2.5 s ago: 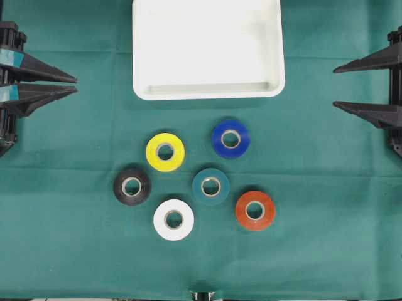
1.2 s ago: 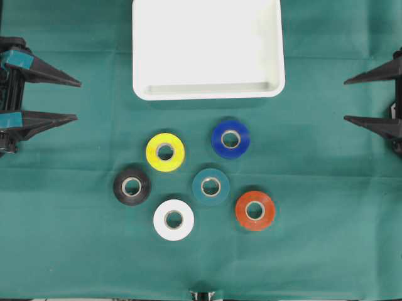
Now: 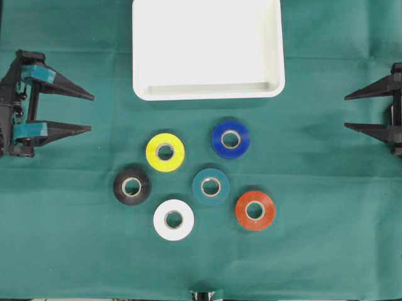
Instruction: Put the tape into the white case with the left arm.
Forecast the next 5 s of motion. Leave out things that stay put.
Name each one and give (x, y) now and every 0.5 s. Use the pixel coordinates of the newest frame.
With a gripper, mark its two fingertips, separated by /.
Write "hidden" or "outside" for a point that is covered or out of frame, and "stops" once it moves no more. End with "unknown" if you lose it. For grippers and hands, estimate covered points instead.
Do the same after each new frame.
robot's left gripper: (91, 94)/(87, 130) (97, 97)/(94, 132) (120, 111)/(116, 145) (142, 118)/(139, 151) (164, 124)/(161, 155) (165, 122)/(164, 152) (165, 124)/(164, 152) (169, 125)/(168, 154) (173, 126)/(172, 154) (173, 134)/(173, 145) (174, 134)/(173, 145)

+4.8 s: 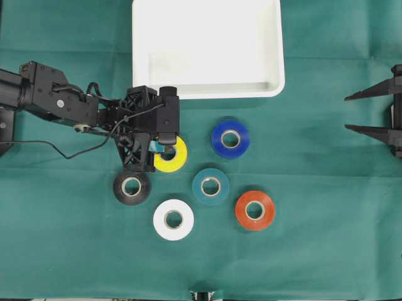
yellow tape roll: (168, 153) (175, 142) (183, 131) (192, 100) (200, 72) (203, 59) stops
robot's left gripper: (174, 134)/(173, 145) (177, 132)/(176, 143) (186, 120)/(186, 132) (197, 79)/(197, 90) (206, 45)/(208, 56) (206, 37)/(208, 48) (206, 37)/(208, 51) (205, 31)/(210, 59) (198, 41)/(201, 71) (196, 77)/(195, 108) (194, 122)/(195, 153)

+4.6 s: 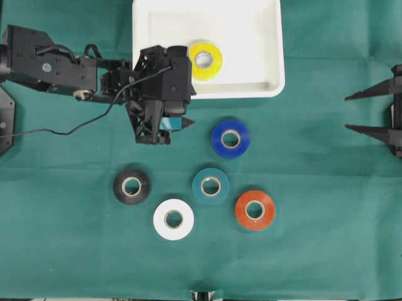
teal tape roll: (210, 186) (210, 186) (210, 186) (210, 186) (210, 186) (210, 186) (210, 186) (209, 186) (209, 186) (208, 185) (196, 157)
robot's left gripper: (197, 90)/(196, 121) (193, 130)/(194, 160) (187, 159)/(188, 189) (197, 164)/(200, 197) (202, 161)/(206, 202) (211, 156)/(217, 195) (210, 154)/(217, 193) (211, 161)/(215, 184) (213, 168)/(214, 178) (211, 166)/(212, 176) (210, 155)/(211, 166)

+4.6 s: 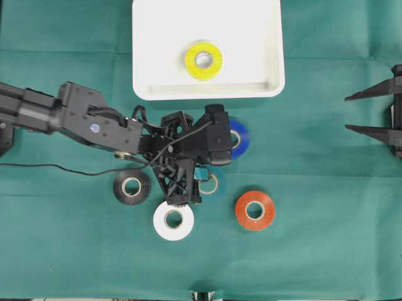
teal tape roll: (207, 184) (193, 151) (179, 117) (168, 77) (165, 63) stops
robot's left gripper: (212, 165)/(213, 175) (208, 150)/(208, 160) (184, 100)/(186, 110) (168, 55)/(170, 65) (165, 41)/(168, 50) (164, 42)/(167, 51) (161, 32)/(170, 61) (159, 28)/(171, 65) (164, 37)/(173, 78) (173, 78)/(173, 122) (175, 114)/(168, 159)

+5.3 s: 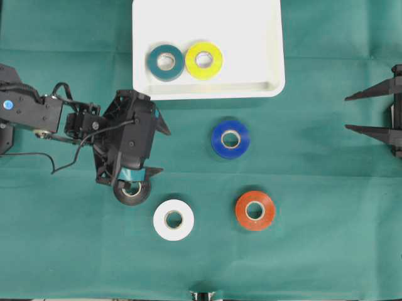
black tape roll: (132, 186) (132, 186) (132, 186) (132, 186) (132, 186) (131, 184) (130, 183) (137, 175) (145, 166) (164, 117) (186, 61)
robot's left gripper: (172, 130)/(162, 174) (170, 132)/(160, 176) (154, 157)/(139, 199) (140, 156)/(125, 195) (144, 152)/(131, 190) (143, 153)/(130, 189) (138, 167)/(135, 175) (142, 170)/(139, 179) (150, 154)/(147, 164) (177, 92)/(176, 102) (199, 37)/(198, 47)

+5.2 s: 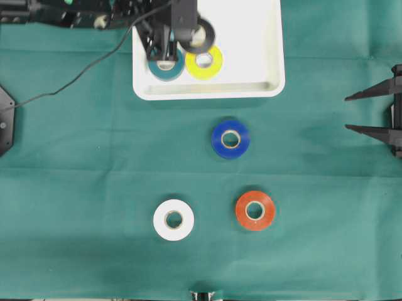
black tape roll: (195, 36) (201, 16) (202, 23) stops
robot's left gripper: (201, 13)/(201, 22) outside/(205, 2) outside/(205, 16) outside/(198, 23) (179, 26)/(176, 69) (165, 70)/(163, 113) (152, 98)/(148, 140) (160, 98)/(157, 140) (195, 111)/(190, 153) (215, 119)/(213, 160) (229, 133)/(227, 173)

